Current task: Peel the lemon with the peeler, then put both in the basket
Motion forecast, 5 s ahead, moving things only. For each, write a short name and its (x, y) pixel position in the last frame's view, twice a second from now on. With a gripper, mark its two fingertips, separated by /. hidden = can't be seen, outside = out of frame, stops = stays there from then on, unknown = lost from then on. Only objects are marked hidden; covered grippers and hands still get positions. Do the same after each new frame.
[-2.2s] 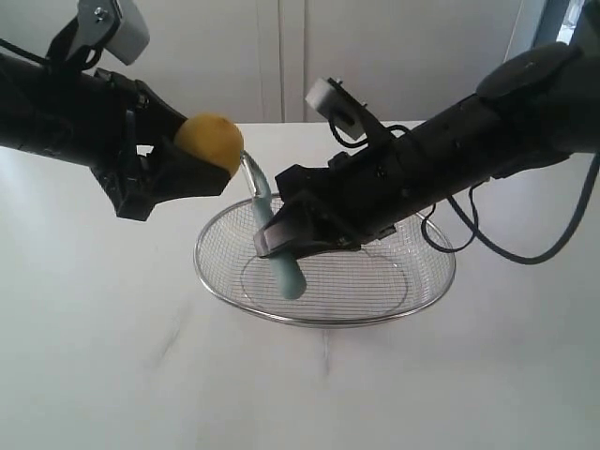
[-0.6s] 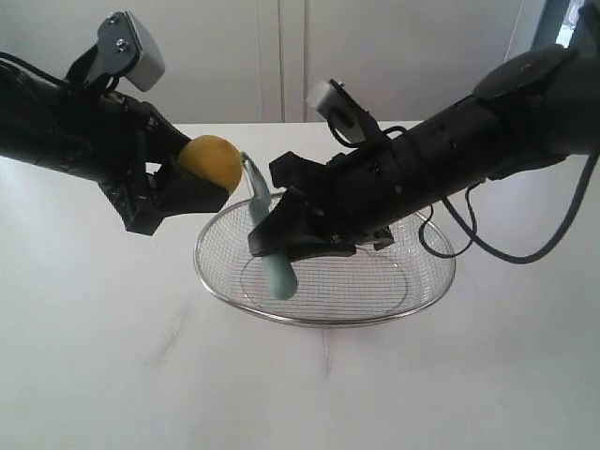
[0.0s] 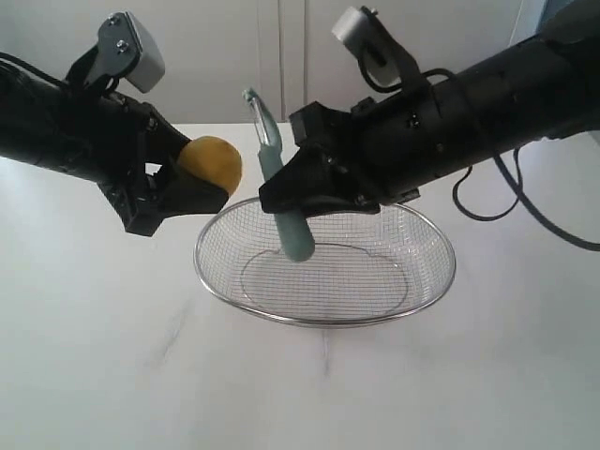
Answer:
yellow lemon: (209, 167) (209, 168) (209, 168) (209, 168) (209, 167) (209, 166) (208, 164) (207, 160) (206, 157) (204, 154) (202, 153)
teal peeler: (280, 180) (344, 180) (334, 230) (282, 244) (265, 243) (255, 240) (255, 231) (258, 219) (258, 210) (259, 198) (261, 182)
robot's right gripper: (261, 206)/(281, 213) (367, 190)/(391, 189) (303, 264)/(325, 263) (260, 270)/(284, 270) (239, 265)/(262, 267) (237, 265)/(260, 267) (236, 248)/(261, 251) (240, 239)/(265, 241) (243, 230)/(268, 233) (244, 228)/(268, 230) (244, 220)/(268, 223)

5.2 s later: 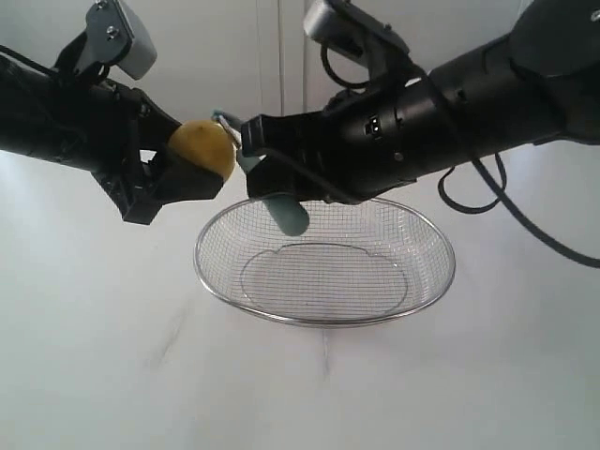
teal peeler: (262, 176) (262, 143) (310, 143) (285, 212) (273, 195) (280, 139) (370, 106) (331, 181) (288, 198) (274, 166) (294, 90)
robot's right gripper: (247, 190)/(272, 193) (248, 155)/(275, 160) (297, 162)/(324, 163) (271, 221)/(295, 224) (261, 206)/(285, 211) (264, 154)/(291, 160) (353, 115)/(382, 115) (340, 208)/(366, 209) (258, 211)/(282, 217) (256, 190)/(281, 197) (269, 104)/(296, 116)

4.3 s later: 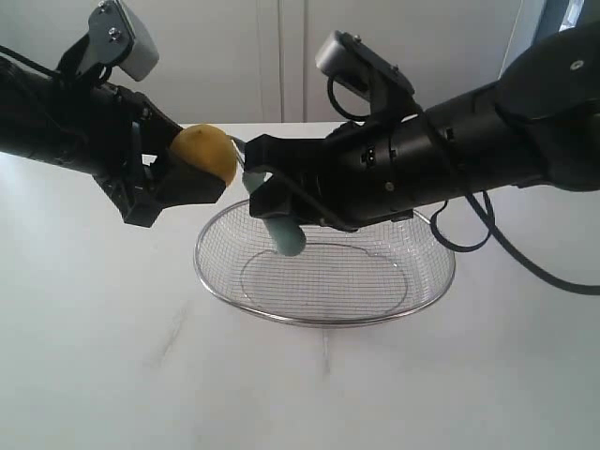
yellow lemon: (202, 156) (202, 156) (203, 158) (204, 161) (206, 164) (206, 165) (206, 165) (206, 165) (206, 165) (206, 165) (222, 155)
teal peeler: (266, 196) (286, 120) (322, 104) (383, 177) (372, 212) (365, 241) (362, 265) (357, 251) (359, 265) (357, 269) (357, 270)
robot's right gripper: (254, 207)/(278, 214) (259, 156)/(285, 165) (322, 65)/(351, 72) (392, 187)/(418, 181) (359, 232)/(380, 225) (358, 258)/(376, 248) (359, 284)/(374, 271) (354, 272)/(369, 259) (357, 290)/(372, 277) (350, 293)/(377, 269) (402, 212)/(424, 192)

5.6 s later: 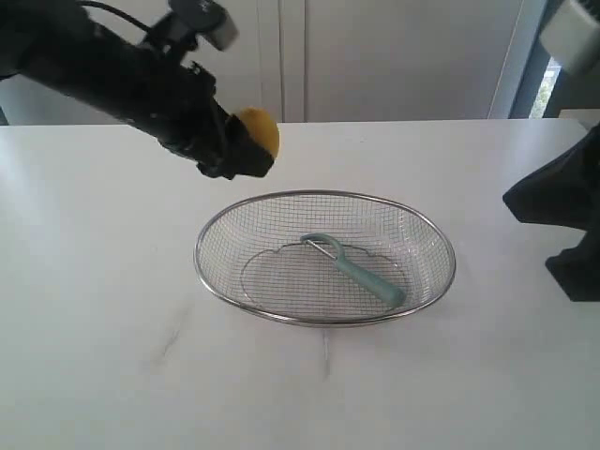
yellow lemon: (252, 135) (303, 228) (300, 248) (307, 259) (324, 262) (328, 270) stops
robot's left gripper: (241, 142)/(275, 169) (291, 225)/(322, 259) (289, 253)/(316, 288) (287, 257)/(314, 293) (287, 225)/(322, 267) (258, 212)/(264, 219) (167, 132)/(169, 135) outside outside outside outside
robot's right gripper: (511, 207)/(511, 207) (507, 240)/(507, 240) (505, 234)/(505, 234) (504, 233)/(504, 233) (504, 233)/(504, 233) (503, 229)/(503, 229) (500, 219)/(500, 219) stops

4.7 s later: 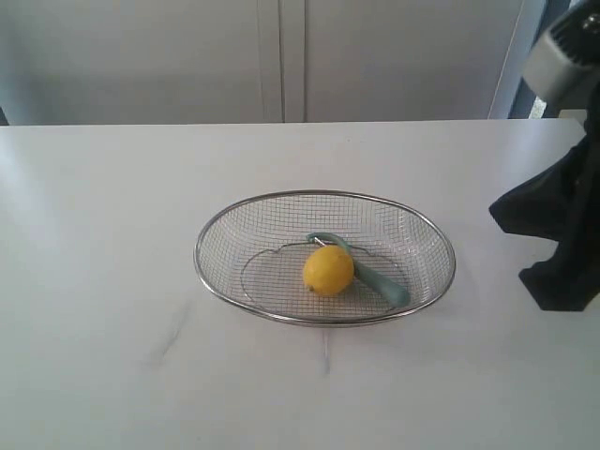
robot's right gripper: (499, 218)/(499, 218) (499, 218)/(499, 218) (499, 218)/(499, 218) (499, 217)/(499, 217) (499, 217)/(499, 217) (499, 217)/(499, 217) (499, 217)/(499, 217) (511, 210)/(511, 210) outside outside outside

